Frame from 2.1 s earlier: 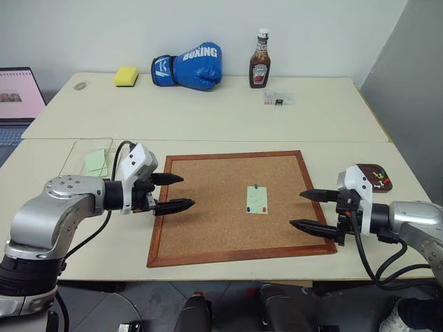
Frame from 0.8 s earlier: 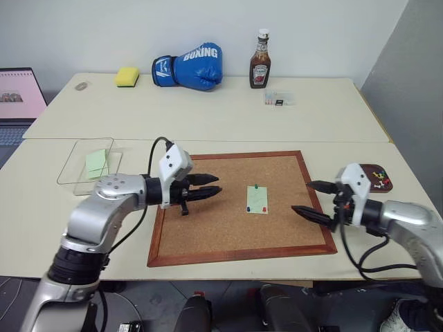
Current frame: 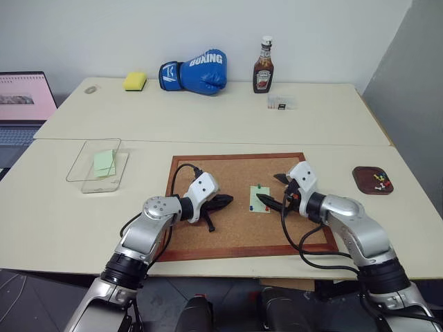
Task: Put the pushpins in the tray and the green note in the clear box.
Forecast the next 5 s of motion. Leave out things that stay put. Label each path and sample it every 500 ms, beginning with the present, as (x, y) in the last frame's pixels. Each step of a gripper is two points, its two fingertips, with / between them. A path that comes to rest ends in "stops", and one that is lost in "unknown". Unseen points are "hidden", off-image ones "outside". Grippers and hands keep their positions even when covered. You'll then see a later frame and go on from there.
green pushpin: (259, 186) (258, 186) (257, 186) hidden hidden hidden hidden hidden (376, 171) (376, 171) hidden
right gripper: (273, 176)/(256, 194) (263, 177)/(252, 190) (256, 182)/(253, 186) (257, 174)/(256, 176) (309, 166)/(307, 167) (370, 166)/(367, 168) (378, 165)/(369, 166) (361, 154)/(338, 159) (285, 184)/(274, 201) (263, 202)/(257, 215) (275, 195)/(272, 202)

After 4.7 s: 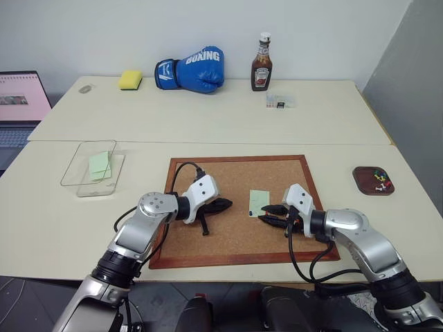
red pushpin: (267, 214) hidden hidden hidden hidden hidden hidden hidden (363, 176) stops
right gripper: (261, 208)/(258, 216) (285, 186)/(282, 192) (309, 164)/(307, 167) (343, 163)/(339, 164) (354, 167)/(348, 169) (366, 172)/(357, 174) (337, 176)/(322, 185) (291, 191)/(282, 203) (245, 205)/(241, 222) (246, 196)/(245, 203) (251, 183)/(250, 186)

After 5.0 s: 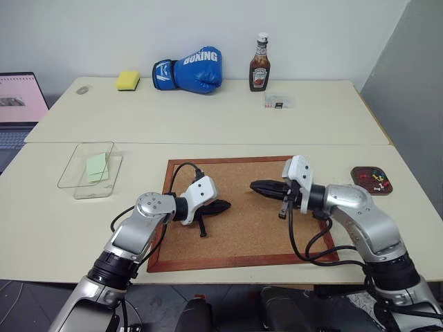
green paper note: hidden hidden hidden (256, 180) (259, 186) (261, 192) (269, 202) (271, 207) (270, 205) (269, 203) (226, 165)
left gripper: (230, 203)/(230, 205) (239, 193)/(241, 198) (248, 183)/(251, 191) (257, 179)/(258, 183) (259, 185)/(260, 188) (262, 191)/(262, 193) (268, 202)/(268, 203) (270, 206)/(271, 208) (269, 204)/(270, 206) (267, 202)/(268, 204) (227, 164)/(229, 166)
right gripper: (251, 183)/(250, 186) (250, 180)/(249, 182) (249, 176)/(248, 179) (248, 173)/(247, 176) (279, 169)/(278, 172) (310, 165)/(308, 168) (359, 159)/(358, 160) (373, 168)/(371, 169) (374, 172)/(370, 174) (391, 148)/(365, 151) (323, 141)/(297, 160)

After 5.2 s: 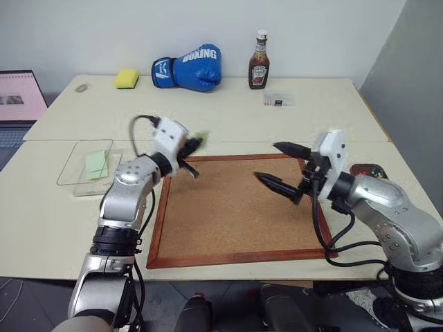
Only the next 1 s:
left gripper: (201, 138)/(203, 140) (93, 125)/(96, 125) (95, 136)/(98, 136)
right gripper: (273, 145)/(253, 173) (239, 133)/(222, 167) (243, 136)/(226, 167)

